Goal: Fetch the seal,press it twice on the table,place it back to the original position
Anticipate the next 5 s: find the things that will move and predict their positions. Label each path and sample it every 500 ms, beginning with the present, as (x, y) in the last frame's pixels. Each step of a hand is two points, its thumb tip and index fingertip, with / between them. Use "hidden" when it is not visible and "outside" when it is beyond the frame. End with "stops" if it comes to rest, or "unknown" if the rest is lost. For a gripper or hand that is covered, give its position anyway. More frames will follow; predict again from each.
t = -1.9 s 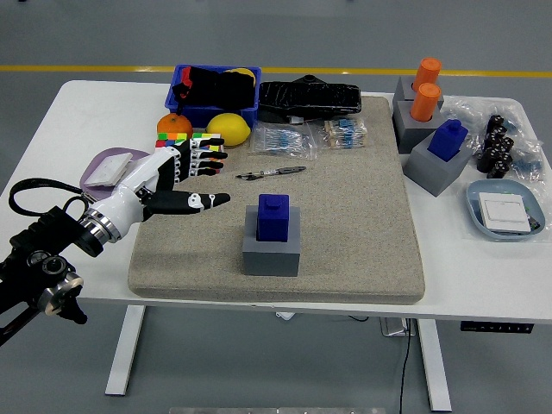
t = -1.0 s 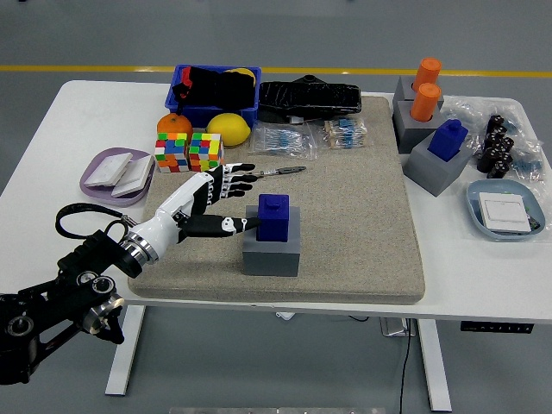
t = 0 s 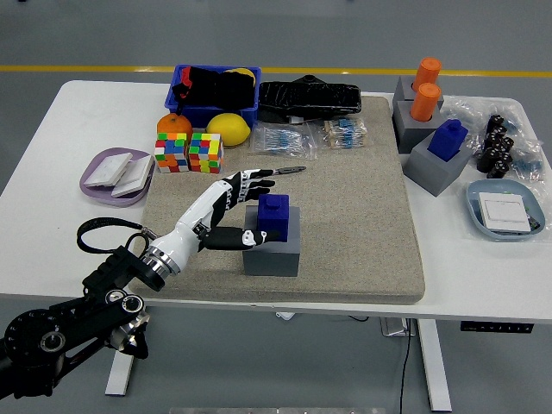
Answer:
blue square seal: (273, 221) (273, 221) (273, 221) (273, 220) (275, 216) (268, 200) (236, 173) (209, 179) (197, 201) (191, 213) (187, 222)
black and white robot hand: (279, 235)/(273, 173) (283, 235)/(276, 175) (280, 231)/(275, 178) (277, 229)/(275, 180) (280, 223)/(277, 177) (273, 207)/(268, 163) (241, 179)/(232, 136) (214, 183)/(202, 143) (203, 204)/(191, 167) (198, 216)/(186, 180) (192, 226)/(180, 189)

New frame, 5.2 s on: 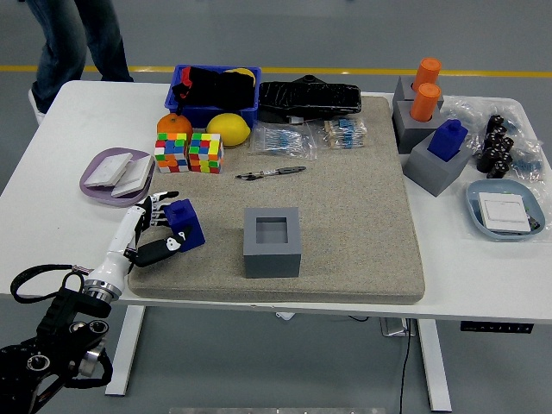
blue square seal: (185, 225) (190, 207) (219, 181) (262, 198) (274, 208) (273, 215) (272, 217) (272, 217) (272, 216) (272, 220) (274, 223)
black and white robot hand: (190, 229)/(178, 193) (194, 213)/(181, 177) (223, 191)/(213, 149) (266, 210)/(265, 163) (278, 218)/(279, 174) (277, 225)/(279, 181) (277, 228)/(279, 184) (276, 228)/(279, 184) (276, 226)/(280, 182) (276, 230)/(281, 186) (278, 234)/(282, 190)

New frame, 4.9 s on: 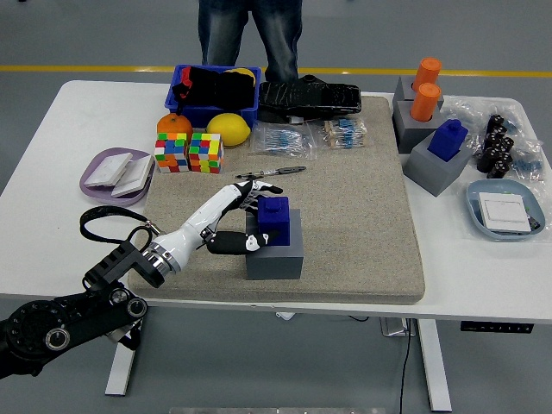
black and white robot hand: (278, 235)/(282, 191) (279, 230)/(282, 187) (277, 234)/(280, 186) (277, 247)/(280, 179) (275, 226)/(273, 158) (241, 173)/(223, 112) (192, 168)/(172, 118) (178, 161)/(154, 116) (171, 152)/(147, 107) (167, 148)/(142, 103) (166, 147)/(141, 102)

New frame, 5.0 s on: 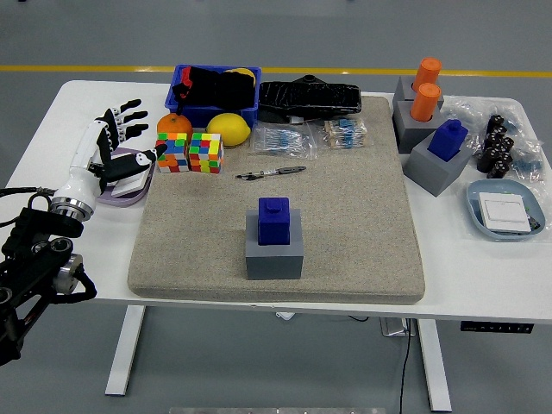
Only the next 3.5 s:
black and white robot hand: (166, 147)/(141, 102) (166, 144)/(142, 100) (166, 140)/(141, 96) (165, 138)/(140, 94) (164, 137)/(139, 93) (166, 138)/(141, 94) (166, 138)/(141, 95) (163, 134)/(138, 90)

